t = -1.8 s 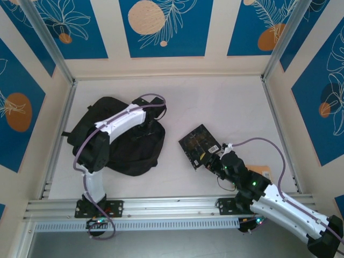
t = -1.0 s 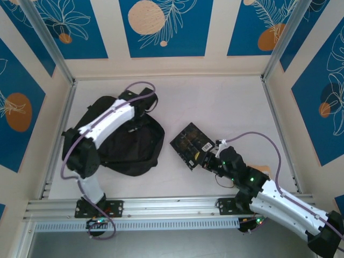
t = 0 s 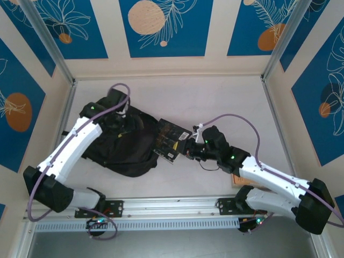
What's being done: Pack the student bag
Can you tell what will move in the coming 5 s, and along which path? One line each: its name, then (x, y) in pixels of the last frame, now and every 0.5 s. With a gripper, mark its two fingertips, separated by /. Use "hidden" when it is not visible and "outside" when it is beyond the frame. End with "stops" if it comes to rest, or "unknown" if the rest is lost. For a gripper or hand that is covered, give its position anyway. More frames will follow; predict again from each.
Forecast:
black backpack: (115, 137) (115, 137) (115, 137) (116, 137) (120, 139) (120, 137) (121, 135) (122, 134) (123, 134) stops
black book: (171, 140) (169, 139) (166, 140) (156, 140) (141, 137) (136, 137) (131, 138) hidden hidden hidden hidden
orange book: (252, 176) (252, 176) (252, 176) (252, 176) (252, 176) (252, 176) (252, 176) (249, 175) (245, 172) (242, 170) (209, 155)
robot's left gripper: (126, 133)/(141, 127) (142, 138)/(156, 140) (146, 135)/(146, 135) (129, 120)/(129, 120) (128, 117)/(128, 117) (135, 113)/(135, 113) (136, 107)/(136, 107) (156, 114)/(156, 114) (166, 130)/(168, 131) (158, 124)/(166, 125) (170, 131)/(180, 133)
robot's right gripper: (174, 148)/(176, 149) (171, 145)/(172, 147) (172, 147)/(173, 148) (164, 152)/(165, 153) (142, 138)/(144, 140) (122, 135)/(126, 137) (143, 139)/(152, 141) (210, 137)/(219, 143) (247, 162)/(256, 176) (235, 162)/(245, 173) (196, 141)/(206, 150)

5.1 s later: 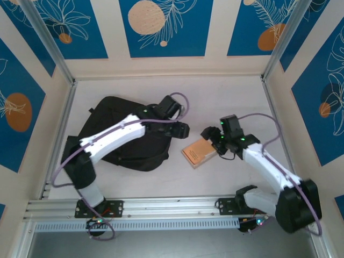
orange book: (202, 151) (202, 151) (202, 151) (203, 153) (206, 153) (208, 152) (207, 152) (205, 152) (199, 141) (179, 121) (168, 115)
robot's left gripper: (177, 132)/(188, 134) (191, 138)/(205, 142) (195, 144)/(208, 148) (196, 150)/(208, 151) (198, 151)/(206, 148) (201, 151)/(206, 148) (207, 143)/(212, 139) (206, 153)/(211, 149) (200, 146)/(202, 145) (177, 120)/(179, 118) (169, 116)/(170, 113)
robot's right gripper: (203, 136)/(212, 146) (216, 149)/(223, 161) (211, 149)/(216, 159) (213, 146)/(217, 155) (214, 145)/(217, 152) (216, 142)/(218, 149) (215, 145)/(217, 151) (212, 145)/(215, 151) (213, 138)/(217, 146) (197, 131)/(199, 142) (178, 120)/(179, 127)

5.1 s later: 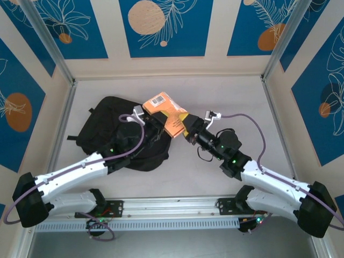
orange book: (166, 114) (181, 121) (191, 131) (190, 137) (186, 134) (181, 128) (178, 127) (177, 130) (172, 128) (164, 125) (161, 131)
robot's left gripper: (168, 117)/(169, 114) (158, 119)/(163, 114) (132, 124)/(145, 127) (125, 124)/(138, 127) (131, 129)/(132, 129) (125, 119)/(125, 119) (122, 118)/(122, 118) (122, 118)/(122, 118) (122, 119)/(126, 117) (141, 125)/(153, 125) (140, 124)/(151, 124)
robot's right gripper: (179, 116)/(179, 122) (186, 121)/(187, 123) (201, 137)/(202, 138) (200, 139)/(201, 141) (196, 136)/(197, 138) (190, 128)/(192, 129) (189, 127)/(191, 128) (192, 129)/(194, 131) (178, 128)/(179, 130) (173, 127)/(174, 129) (171, 130)/(172, 132)

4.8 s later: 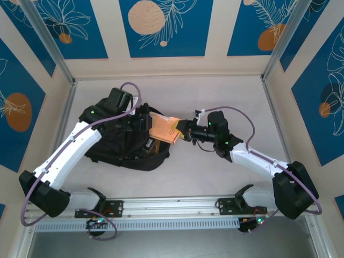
black backpack: (124, 134) (125, 134) (124, 134) (124, 133) (124, 133) (125, 133) (126, 134) (143, 136) (159, 138) stops
black book: (135, 140) (135, 140) (136, 140) (137, 140) (137, 140) (137, 140) (137, 141) (154, 145) hidden hidden hidden
orange book: (162, 127) (160, 135) (149, 135) (135, 133) (129, 135) (124, 139) hidden hidden hidden hidden hidden
robot's left gripper: (139, 124)/(151, 123) (146, 121)/(146, 121) (134, 115)/(134, 115) (135, 114)/(135, 114) (141, 114)/(141, 114) (142, 114)/(142, 114) (150, 119)/(150, 119) (179, 136)/(179, 136) (197, 133)/(207, 134) (154, 125)/(166, 124) (121, 152)/(135, 147)
robot's right gripper: (173, 128)/(173, 130) (170, 133)/(171, 135) (165, 141)/(166, 143) (146, 130)/(148, 132) (123, 132)/(127, 135) (138, 131)/(148, 137) (173, 133)/(181, 138) (205, 137)/(212, 142) (216, 141)/(223, 146) (198, 151)/(204, 151) (170, 165)/(178, 159)

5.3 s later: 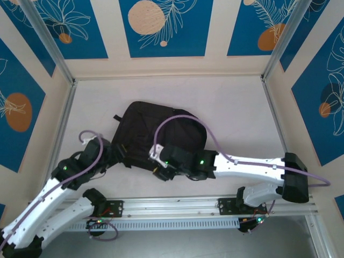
robot's left gripper: (110, 158)/(122, 150) (106, 162)/(118, 155) (106, 161)/(119, 154) (114, 162)/(127, 155) (120, 160)/(131, 153) (126, 155)/(127, 154) (126, 155)/(126, 154) (126, 155)/(126, 154) (125, 154)/(126, 154) (125, 153)/(126, 153) (122, 138)/(129, 133)
robot's right gripper: (156, 171)/(162, 160) (150, 174)/(152, 159) (149, 165)/(150, 160) (153, 163)/(153, 162) (154, 164)/(154, 164) (154, 165)/(154, 164) (154, 167)/(155, 164) (154, 166)/(154, 166) (165, 171)/(165, 171) (178, 167)/(178, 167) (168, 175)/(168, 175)

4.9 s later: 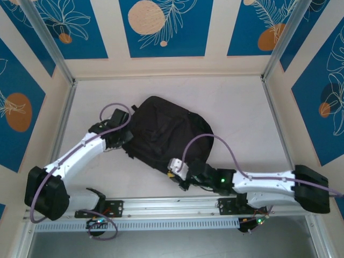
black backpack: (166, 137) (167, 138) (165, 138) (159, 137) (154, 135) (154, 135) (154, 135) (154, 136) (154, 136) (152, 136) (149, 137)
robot's left gripper: (122, 139)/(128, 134) (132, 154)/(143, 146) (143, 148)/(143, 148) (130, 142)/(131, 141) (131, 156)/(139, 149) (142, 165)/(147, 160) (144, 163)/(148, 161) (147, 168)/(152, 165) (149, 167)/(149, 167) (141, 165)/(141, 165) (122, 159)/(122, 159)
robot's right gripper: (169, 175)/(169, 175) (155, 175)/(155, 175) (160, 173)/(160, 173) (171, 169)/(171, 169) (164, 173)/(164, 173) (165, 169)/(165, 169) (166, 167)/(166, 167) (166, 167)/(166, 167) (168, 167)/(168, 167) (176, 164)/(176, 164) (161, 167)/(161, 167)

